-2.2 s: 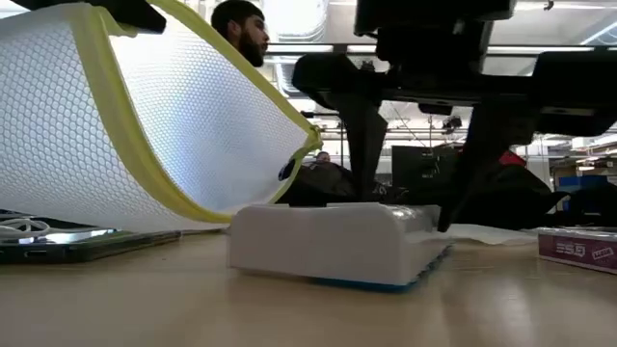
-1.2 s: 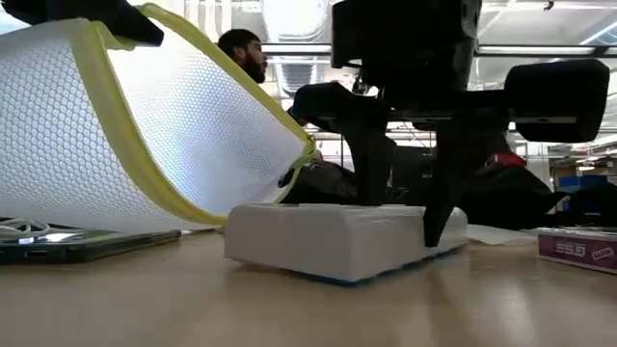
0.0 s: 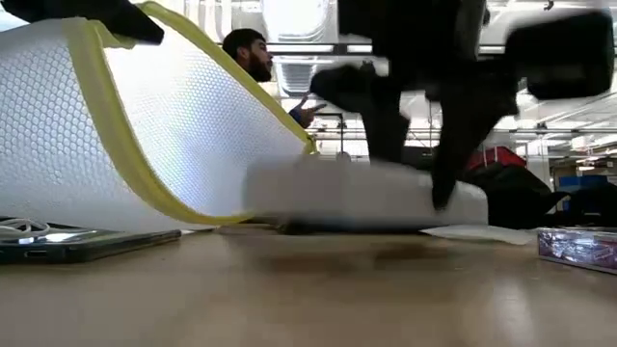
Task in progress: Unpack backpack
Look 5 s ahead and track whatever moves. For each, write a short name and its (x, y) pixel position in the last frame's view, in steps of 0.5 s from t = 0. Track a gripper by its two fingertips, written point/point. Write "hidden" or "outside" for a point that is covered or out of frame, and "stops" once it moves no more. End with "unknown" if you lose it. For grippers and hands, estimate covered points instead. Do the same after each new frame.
white mesh pouch with yellow trim: (135, 125) (131, 116) (147, 136) (157, 151) (159, 154) (167, 151) (187, 146) (201, 146) (197, 150) (194, 153) (191, 156)
white box with blue stripe: (362, 196) (322, 123) (294, 126) (318, 218) (321, 236) (263, 227) (299, 231) (285, 231) (299, 232) (253, 235) (206, 238)
left gripper: (163, 34)/(159, 43) (169, 20)/(165, 31) (198, 27)/(193, 38) (225, 45)/(220, 57) (229, 51)/(225, 64) (234, 44)/(229, 56) (244, 17)/(239, 30) (254, 12)/(249, 25) (257, 12)/(252, 25) (259, 17)/(254, 31) (261, 23)/(257, 38)
right gripper: (389, 196)/(440, 209) (342, 119)/(366, 128) (310, 102)/(322, 109) (307, 113)/(313, 121) (600, 214)/(615, 227) (338, 65)/(345, 73) (382, 143)/(390, 150) (327, 59)/(340, 73) (284, 74)/(311, 110) (277, 116)/(302, 142) (271, 159)/(292, 174)

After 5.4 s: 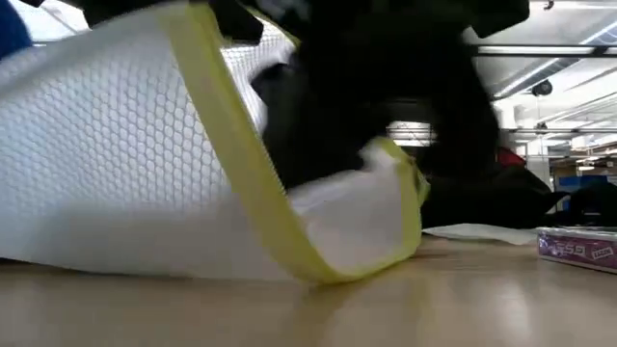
white mesh pouch with yellow trim: (188, 159) (260, 140) (362, 130) (301, 94) (316, 137) (286, 153) (240, 157) (222, 161) (221, 167) (194, 178) (183, 186)
white box with blue stripe: (169, 241) (270, 207) (328, 188) (284, 156) (298, 201) (281, 221) (253, 229) (248, 232) (248, 228) (223, 227) (217, 229)
dark smartphone: hidden (82, 245) (82, 245) (55, 245) (50, 245) stops
left gripper: (263, 27)/(258, 42) (272, 22)/(267, 37) (278, 35)/(273, 47) outside (294, 0)/(287, 6) outside outside outside (225, 60)/(217, 69) (223, 97)/(214, 107) (228, 115)/(219, 125)
right gripper: (265, 193)/(284, 200) (416, 127)/(424, 136) (533, 167)/(545, 173) (428, 90)/(495, 71) outside outside outside (419, 115)/(430, 125) (414, 115)/(427, 121) (321, 162)/(342, 169) (252, 189)/(276, 205)

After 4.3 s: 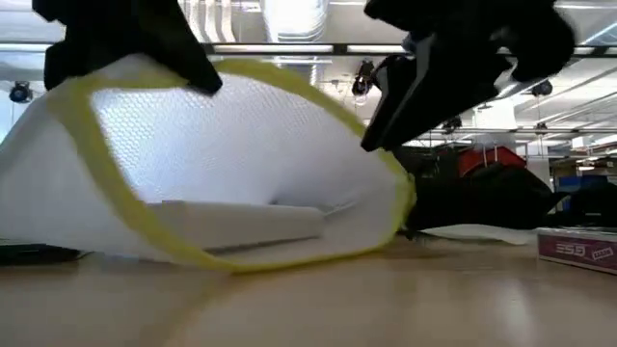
white mesh pouch with yellow trim: (198, 172) (188, 188) (175, 184) (162, 179) (171, 171) (192, 163) (227, 159) stops
white box with blue stripe: (222, 227) (225, 227) (206, 231) (187, 234) (190, 234) (203, 234) (224, 234) stops
purple playing card box: (588, 250) (588, 250) (588, 250) (588, 250) (588, 250) (589, 250) (584, 249) (553, 242) (548, 241) (490, 221) (402, 191)
dark smartphone: (50, 245) (50, 245) (38, 246) (26, 247) stops
left gripper: (221, 84)/(212, 93) (227, 117)/(217, 126) (231, 113)/(221, 123) (235, 109)/(225, 119) (249, 94)/(239, 105) (266, 75)/(258, 86) (286, 52)/(279, 62) (286, 55)/(279, 66) (285, 56)/(279, 67) (288, 57)/(281, 68) (292, 58)/(286, 68)
right gripper: (365, 148)/(386, 149) (254, 181)/(278, 198) (250, 202)/(274, 216) (247, 222)/(271, 235) (362, 207)/(410, 207) (503, 197)/(563, 188) (582, 231)/(615, 237) (522, 230)/(613, 241) (533, 230)/(602, 248) (478, 216)/(527, 232) (378, 179)/(399, 190)

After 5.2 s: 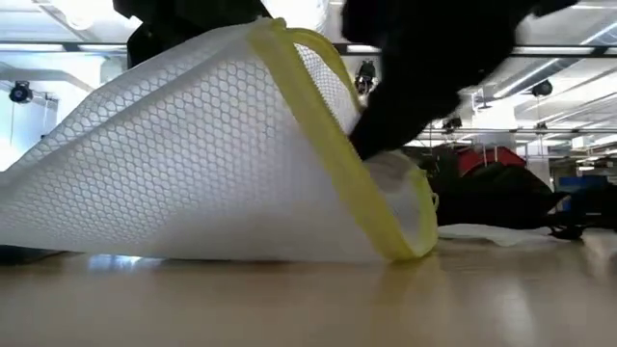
white mesh pouch with yellow trim: (222, 161) (212, 166) (198, 159) (194, 154) (186, 149) (174, 145) (167, 144) (161, 141) stops
white box with blue stripe: (229, 232) (207, 234) (164, 239) (160, 239) hidden hidden hidden hidden hidden hidden hidden
left gripper: (294, 58)/(287, 68) (297, 69)/(289, 79) (284, 53)/(277, 64) (278, 45)/(270, 55) (271, 39)/(263, 49) (265, 34)/(255, 44) (258, 31)/(249, 41) outside outside outside outside
right gripper: (337, 164)/(347, 173) (265, 181)/(275, 191) (383, 188)/(397, 204) (345, 152)/(359, 169) (341, 165)/(353, 180) (359, 210)/(368, 222) (345, 197)/(355, 209) (342, 176)/(355, 190) (362, 191)/(378, 203) (355, 198)/(370, 210) (348, 204)/(362, 217)

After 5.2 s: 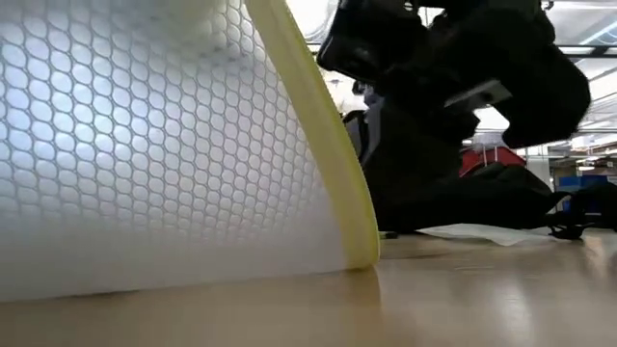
white mesh pouch with yellow trim: (159, 143) (174, 146) (190, 149) (195, 150) (207, 156) (219, 161) stops
left gripper: outside outside (280, 27)/(270, 39) outside outside (283, 52)/(276, 63) stops
right gripper: (345, 207)/(359, 220) (470, 183)/(483, 190) (488, 226)/(507, 233) (445, 228)/(454, 236) (365, 202)/(375, 212) (286, 177)/(296, 188) (272, 158)/(285, 169) (342, 141)/(367, 149) outside outside outside

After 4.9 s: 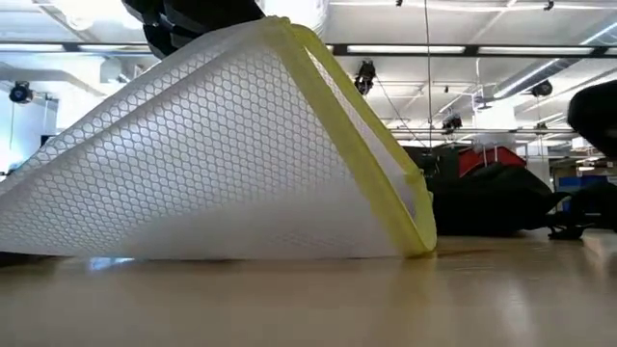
white mesh pouch with yellow trim: (222, 159) (222, 159) (217, 166) (181, 171) (175, 164) (179, 160) (184, 157) stops
white box with blue stripe: (202, 229) (202, 229) (183, 233) (147, 233) (140, 231) (144, 230) (150, 230) stops
crumpled whitish wrapper: hidden hidden hidden hidden hidden hidden hidden (407, 176) (334, 199) (291, 213) (294, 214)
left gripper: (284, 49)/(277, 60) (284, 49)/(277, 60) (294, 63)/(286, 73) (251, 79)/(243, 89) (241, 72)/(233, 82) (246, 64)/(238, 75) (252, 57)/(244, 68) (256, 52)/(249, 63) stops
right gripper: outside (405, 173)/(425, 189) (284, 191)/(299, 202) (399, 149)/(441, 153) outside outside outside (387, 162)/(400, 179) (337, 137)/(349, 150) (307, 121)/(318, 133) outside

